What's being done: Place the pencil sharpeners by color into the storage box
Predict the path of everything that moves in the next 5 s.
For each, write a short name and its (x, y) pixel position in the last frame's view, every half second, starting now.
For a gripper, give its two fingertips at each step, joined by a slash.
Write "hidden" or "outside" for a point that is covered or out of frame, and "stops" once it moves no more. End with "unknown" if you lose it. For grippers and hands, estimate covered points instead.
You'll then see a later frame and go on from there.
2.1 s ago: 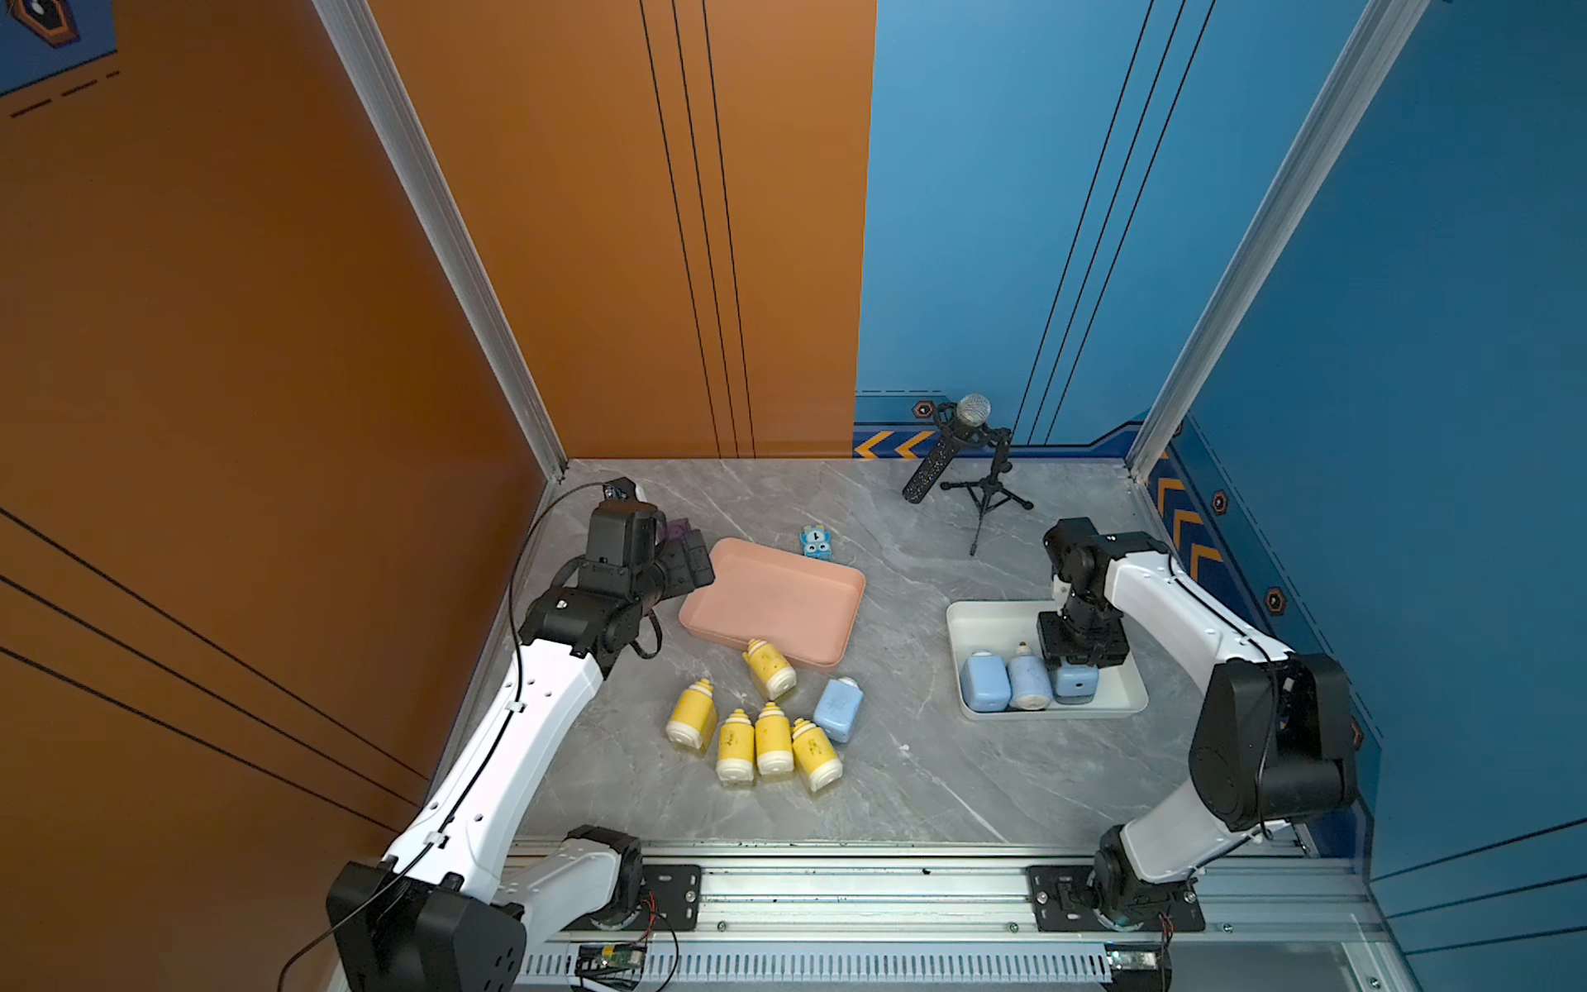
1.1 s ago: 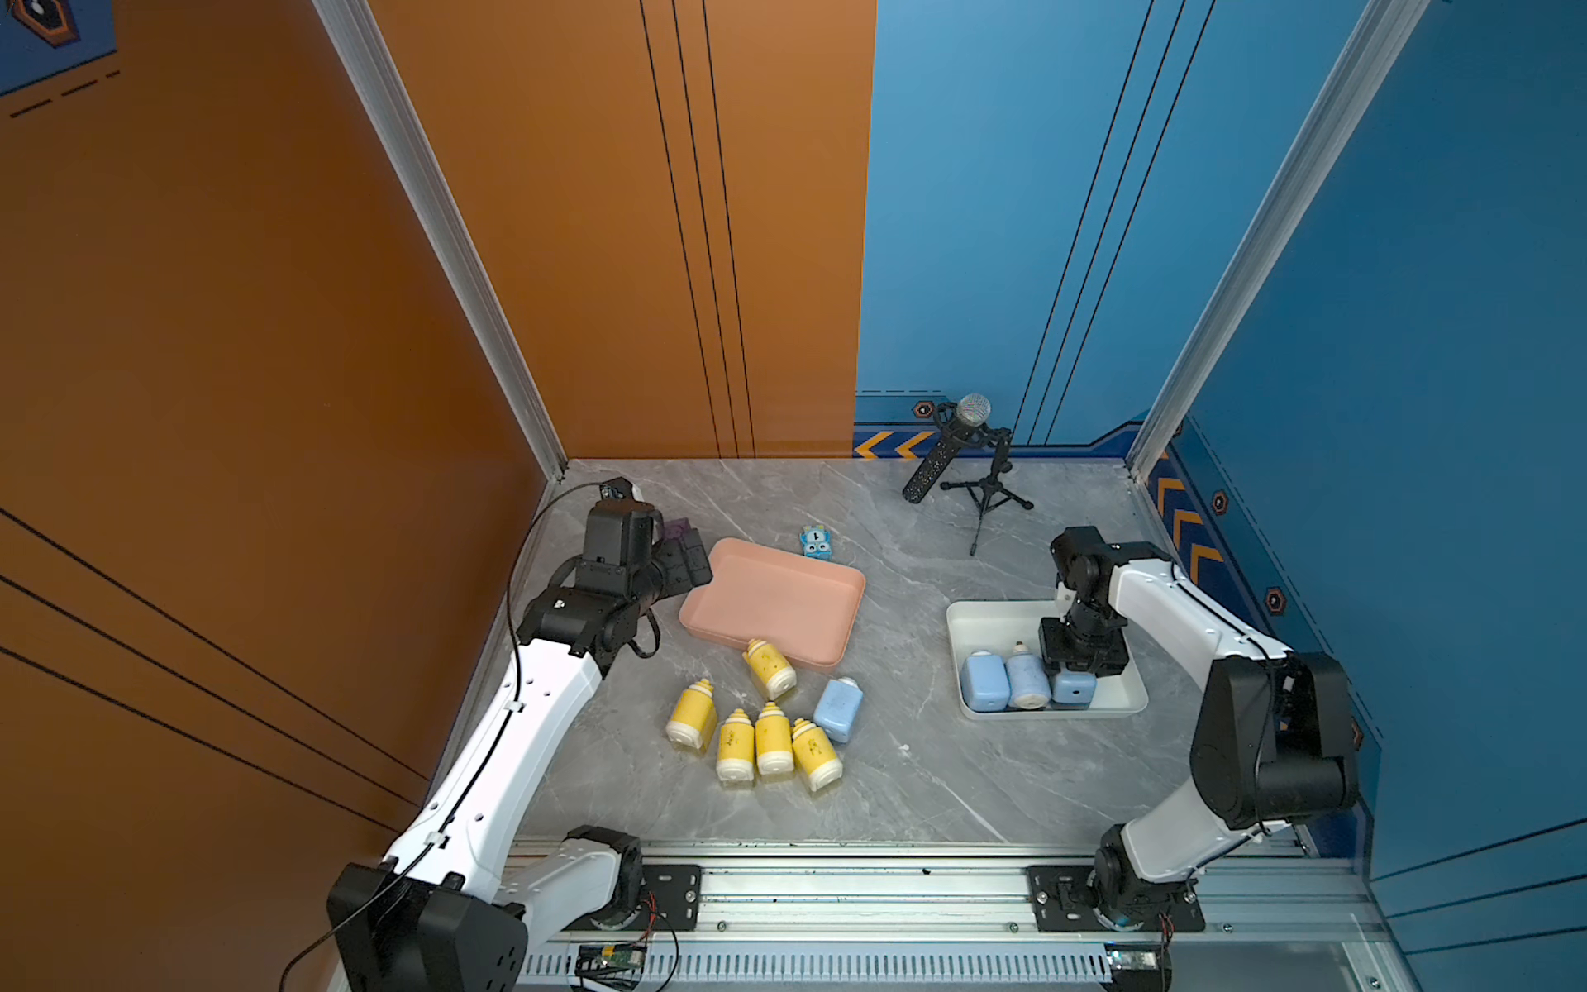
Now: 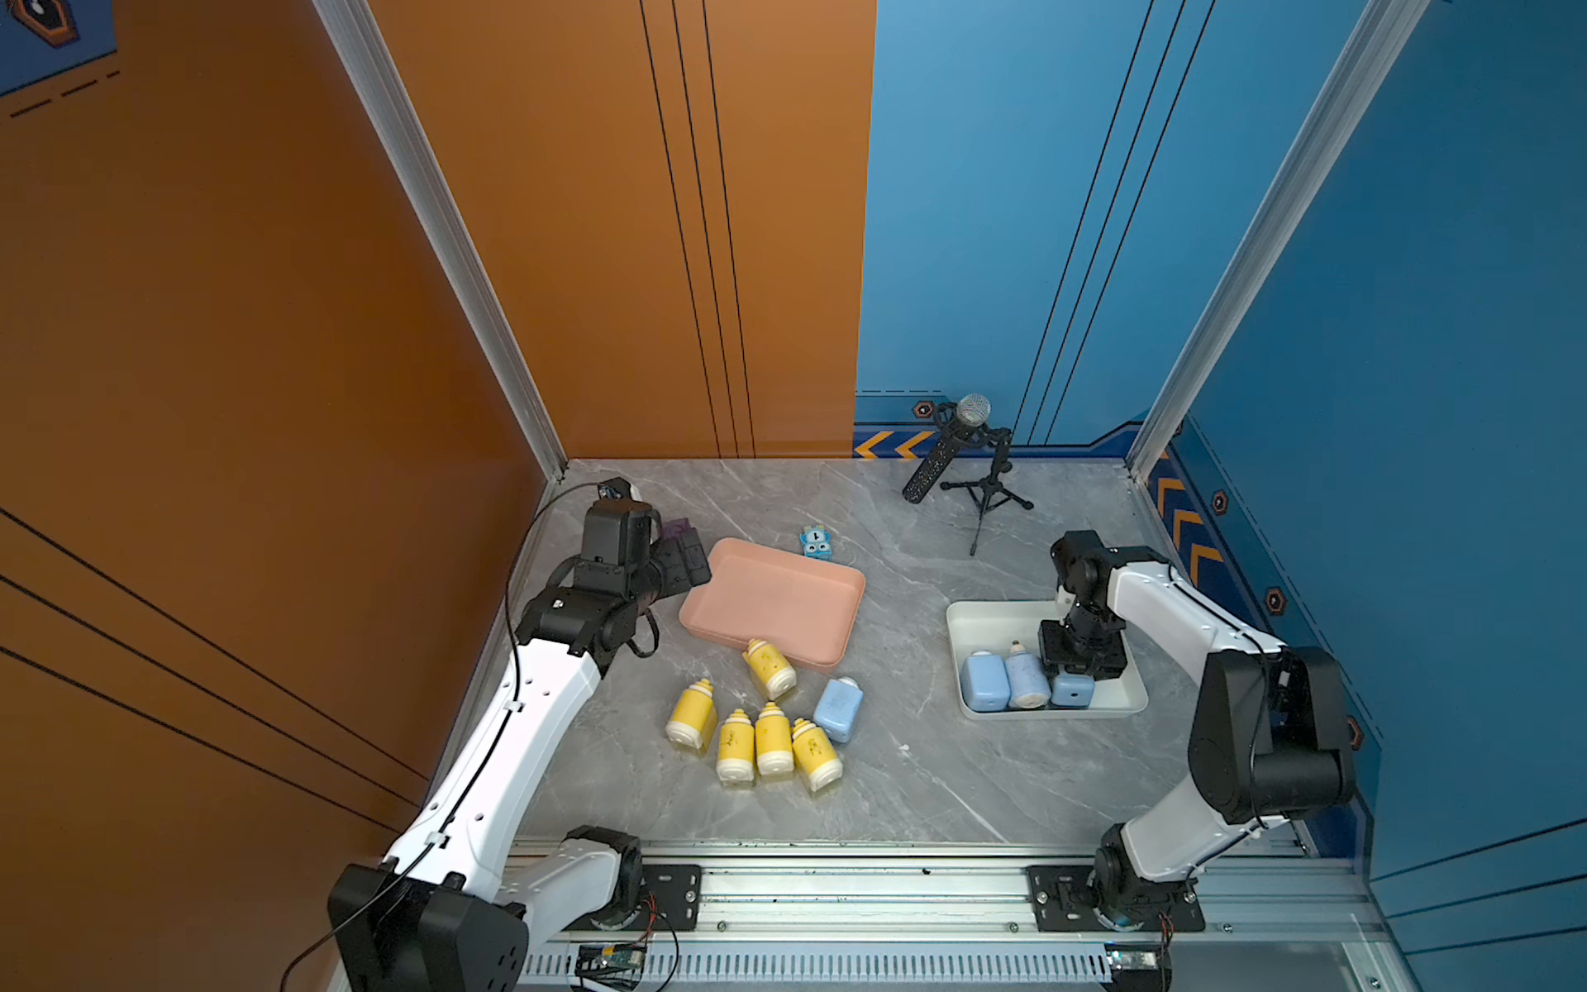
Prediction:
robot's right gripper: (1049, 676)/(1086, 679) (1049, 677)/(1086, 680) (1049, 677)/(1086, 680) (1049, 677)/(1086, 680) (1047, 681)/(1087, 684) (1049, 683)/(1089, 685) (1048, 682)/(1090, 684) (1050, 665)/(1094, 667) (1049, 648)/(1098, 652) (985, 634)/(1034, 632) (914, 656)/(965, 655)

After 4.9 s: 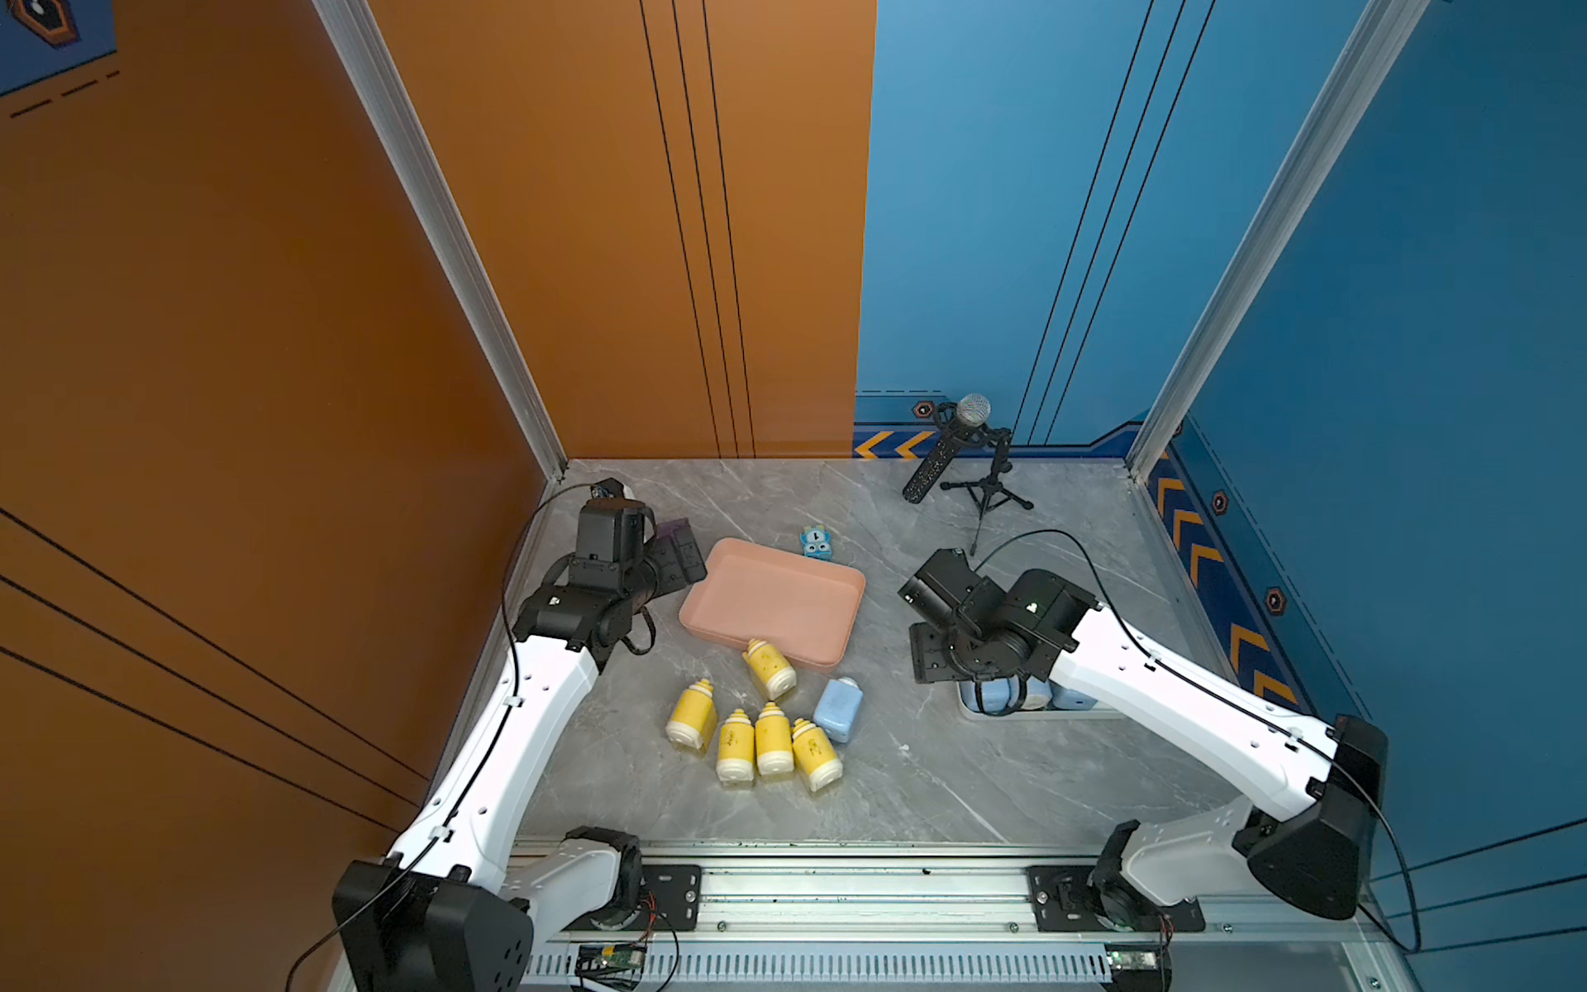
blue pencil sharpener: (838, 709) (838, 709) (838, 709) (838, 710) (835, 712) (833, 712) (836, 712) (842, 714) (869, 716) (931, 689) (1026, 656)
robot's right gripper: (920, 657)/(970, 654) (877, 661)/(930, 663) (854, 673)/(909, 676) (826, 683)/(881, 691) (816, 687)/(869, 696) (813, 693)/(862, 702) (819, 707)/(865, 714) (828, 711)/(863, 716) (854, 717)/(890, 717) (901, 690)/(938, 683) (1017, 642)/(1058, 638)

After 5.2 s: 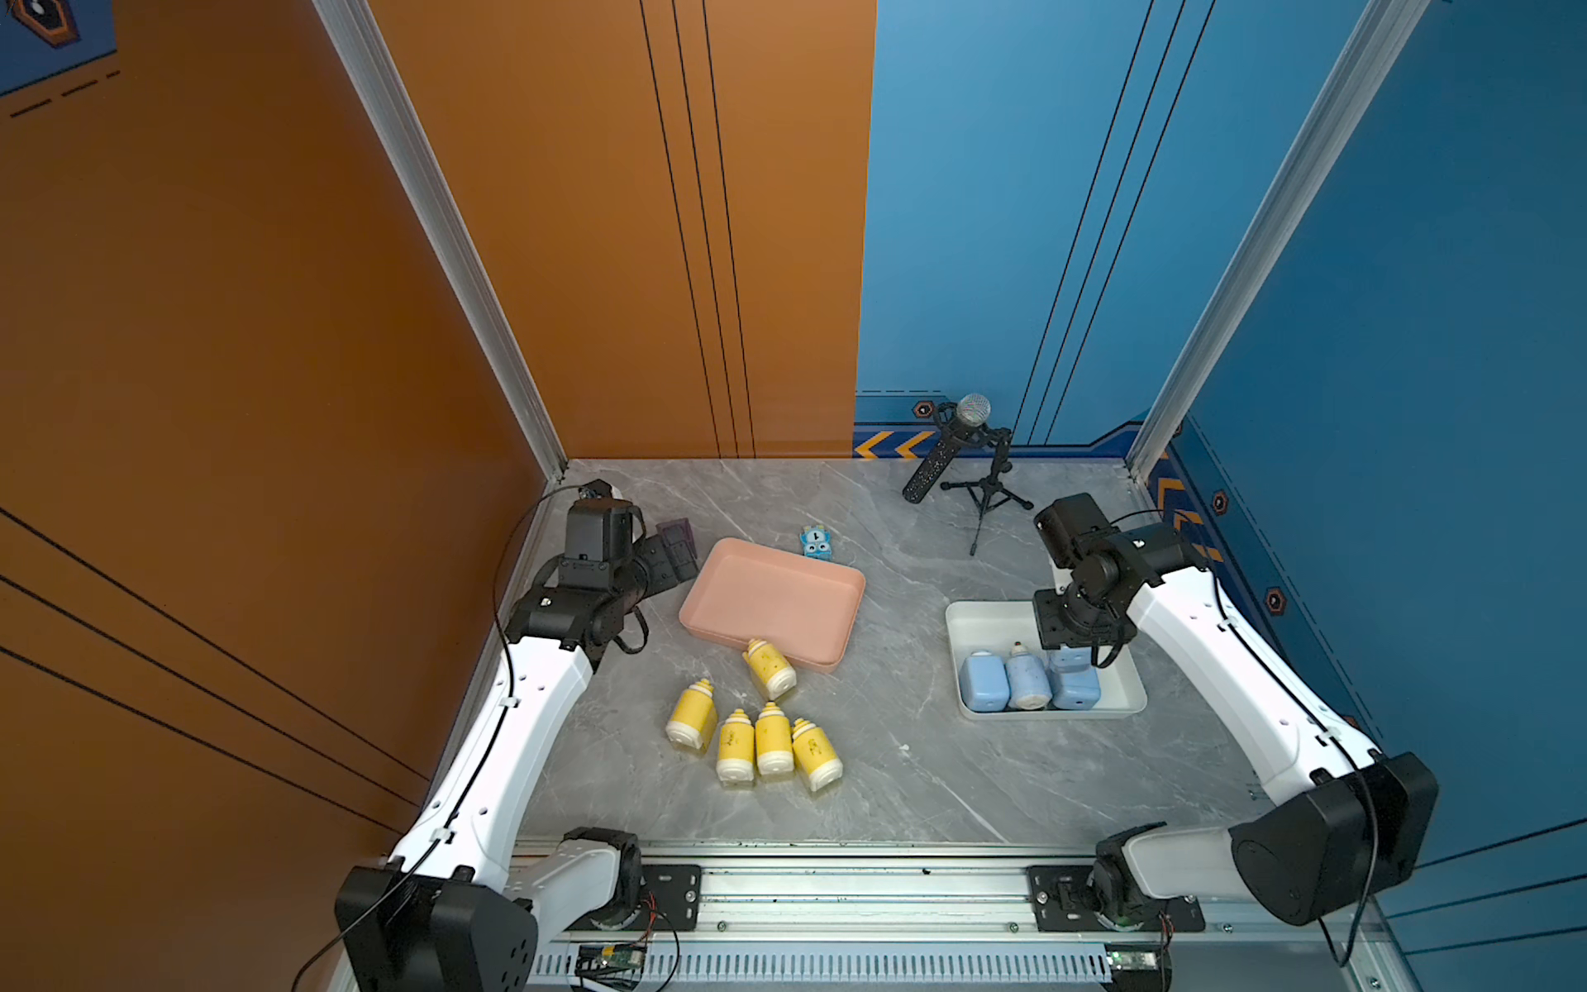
blue pencil sharpener: (1066, 642) (1102, 634) (1138, 625) (1132, 639) (1125, 654) (1122, 663) (1121, 667) stops
robot's right gripper: (1047, 636)/(1088, 633) (1099, 632)/(1142, 631) (1116, 621)/(1158, 620) (1112, 644)/(1152, 644) (1103, 650)/(1142, 648) (1099, 664)/(1137, 663) (1101, 665)/(1138, 664) (1100, 666)/(1137, 666) (1097, 673)/(1134, 672) stops

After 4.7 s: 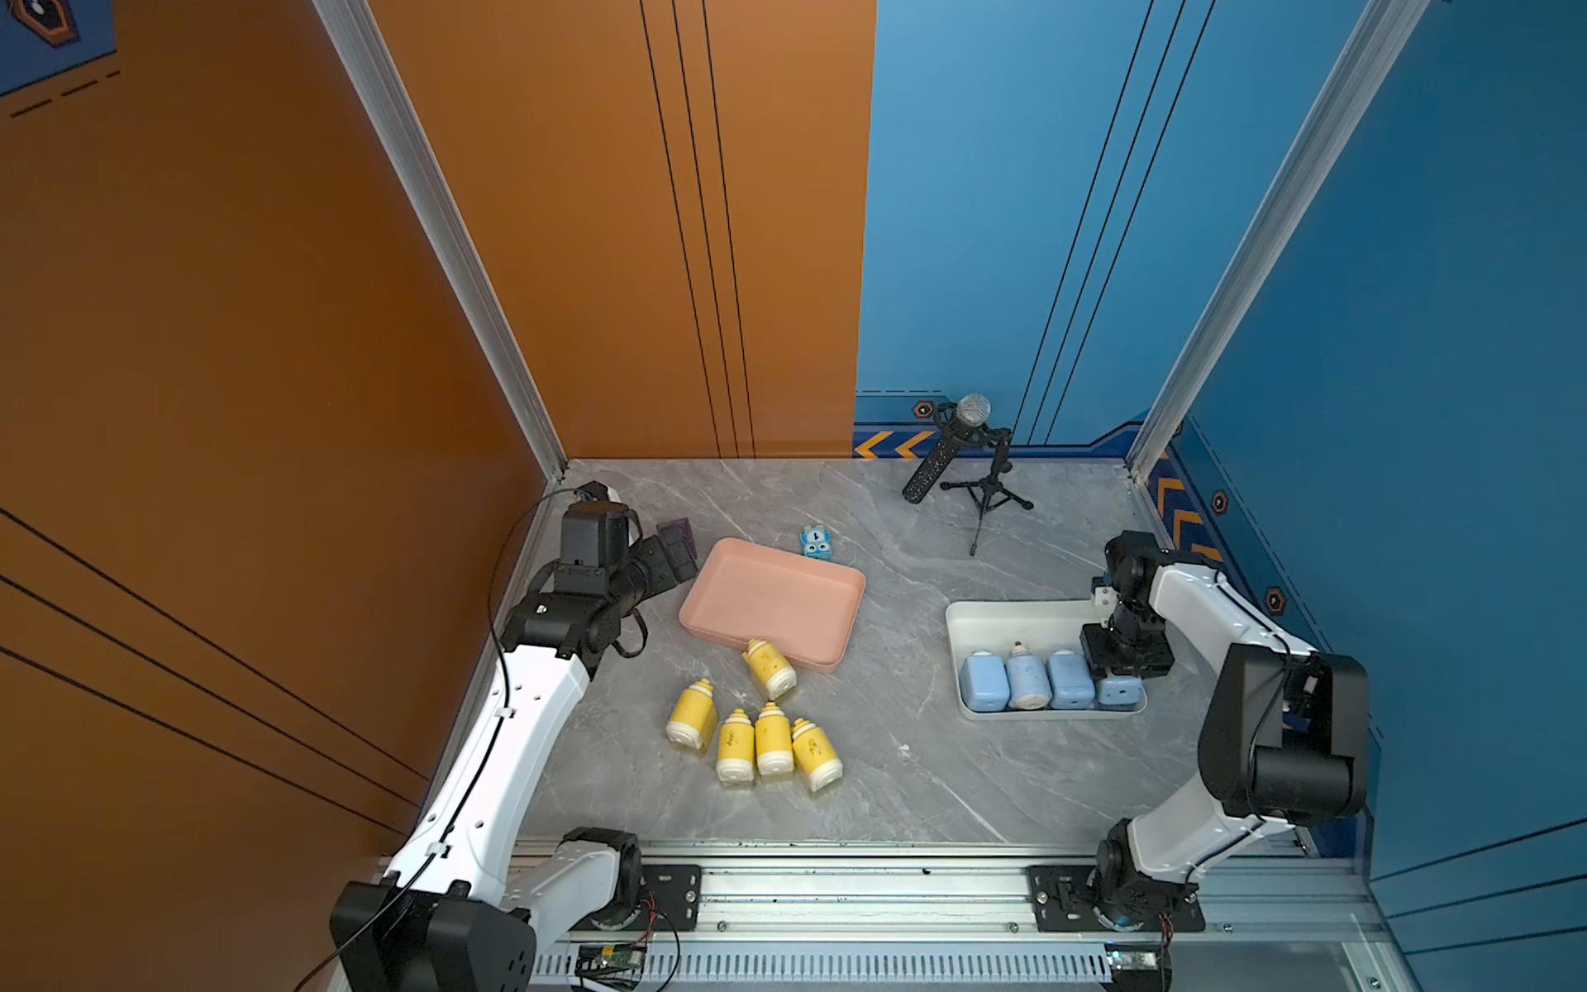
robot's left gripper: (624, 569)/(685, 543) (624, 569)/(684, 543) (623, 569)/(684, 542) (622, 569)/(683, 542) (619, 568)/(680, 541) (619, 567)/(679, 540) (618, 567)/(678, 540) (619, 567)/(680, 540) (620, 564)/(680, 537) (643, 569)/(704, 548) (759, 566)/(822, 577)
robot's right gripper: (1093, 679)/(1130, 678) (1093, 679)/(1130, 678) (1093, 679)/(1130, 677) (1095, 678)/(1131, 678) (1091, 675)/(1128, 675) (1089, 671)/(1126, 672) (1087, 671)/(1129, 672) (1092, 659)/(1135, 660) (1092, 626)/(1134, 625) (1067, 583)/(1108, 580) (1090, 613)/(1136, 614)

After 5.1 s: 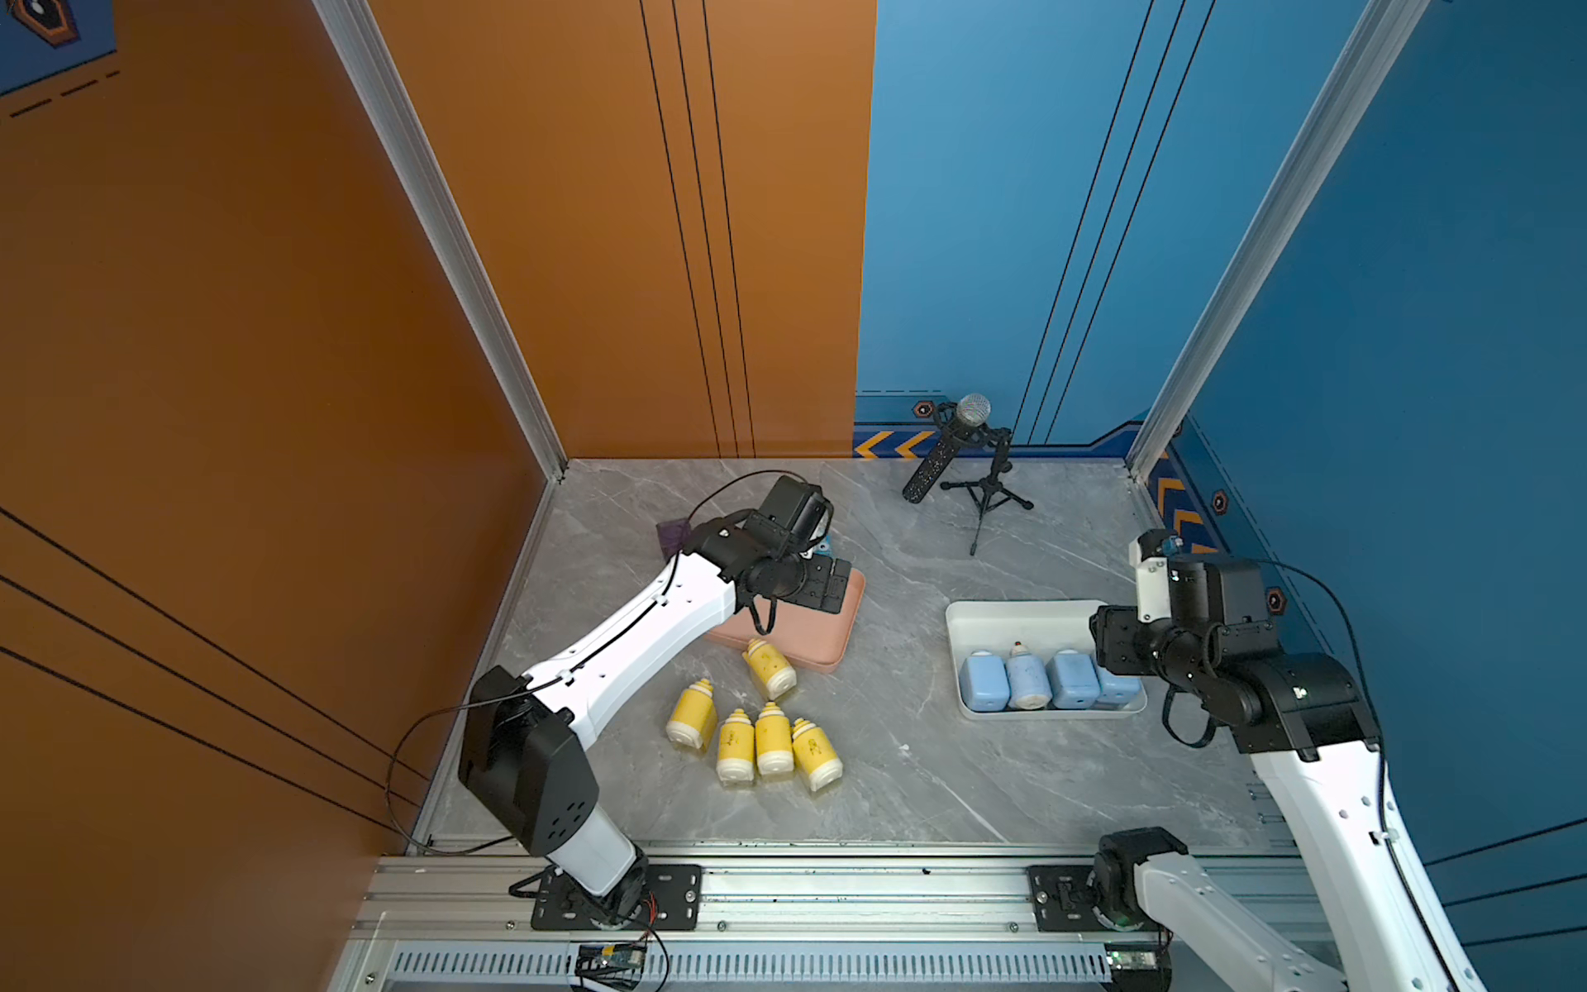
pink storage tray: (771, 603) (771, 603) (776, 603) (776, 605) (779, 605) (789, 600) (798, 600) (811, 603) stops
robot's left gripper: (777, 571)/(839, 587) (796, 594)/(851, 612) (814, 625)/(852, 637) (829, 653)/(856, 662) (846, 655)/(854, 657) (863, 641)/(868, 642) (876, 635)/(879, 635) (892, 634)/(898, 633) (884, 626)/(907, 623) (816, 576)/(841, 575) (710, 576)/(735, 572)
robot's right gripper: (1092, 622)/(1139, 624) (1085, 636)/(1134, 637) (1083, 638)/(1132, 638) (1081, 639)/(1130, 638) (1082, 640)/(1131, 638) (1083, 641)/(1132, 639) (1081, 641)/(1130, 639) (1079, 644)/(1128, 640) (1074, 644)/(1124, 639) (1029, 656)/(1073, 648) (902, 717)/(944, 693)

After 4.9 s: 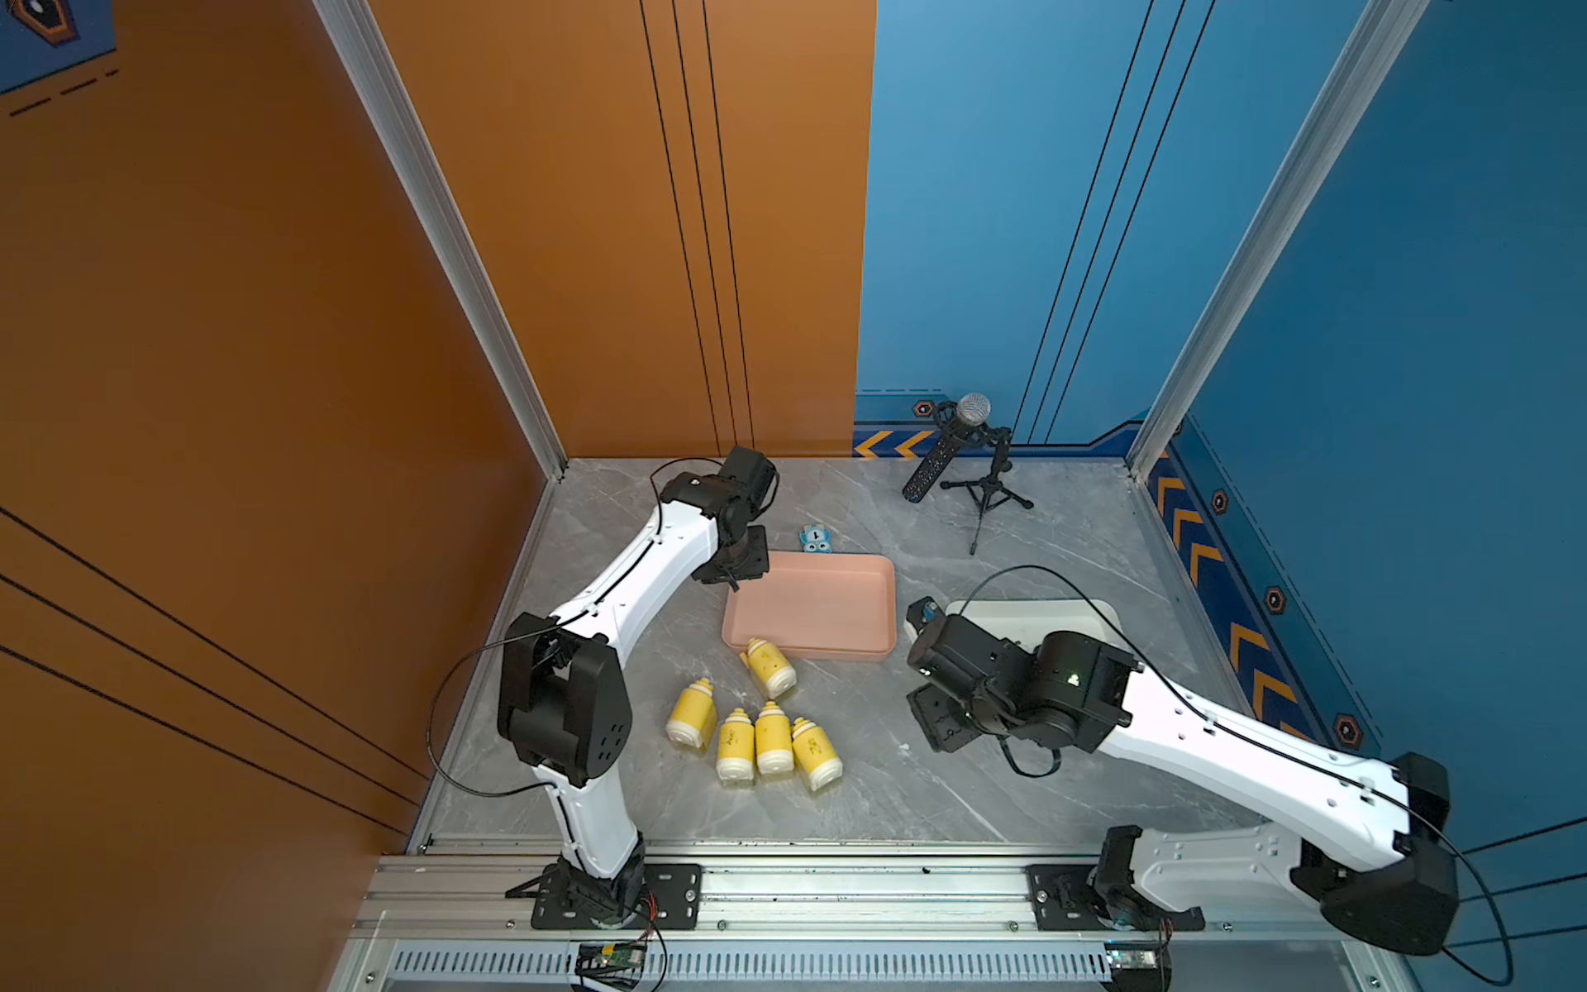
yellow pencil sharpener: (816, 754) (816, 754) (816, 754) (816, 754) (818, 754) (822, 748) (839, 727) (861, 674) (866, 632) (864, 614) (874, 611)
robot's left gripper: (722, 573)/(747, 570) (682, 558)/(708, 553) (675, 567)/(698, 560) stops
robot's right gripper: (917, 712)/(959, 689) (833, 729)/(879, 704) (805, 757)/(846, 733) (801, 768)/(838, 747) (807, 768)/(835, 752) (810, 763)/(839, 748) (829, 745)/(858, 730) (857, 698)/(887, 685) (858, 634)/(887, 625) (847, 615)/(876, 609) (858, 614)/(887, 612)

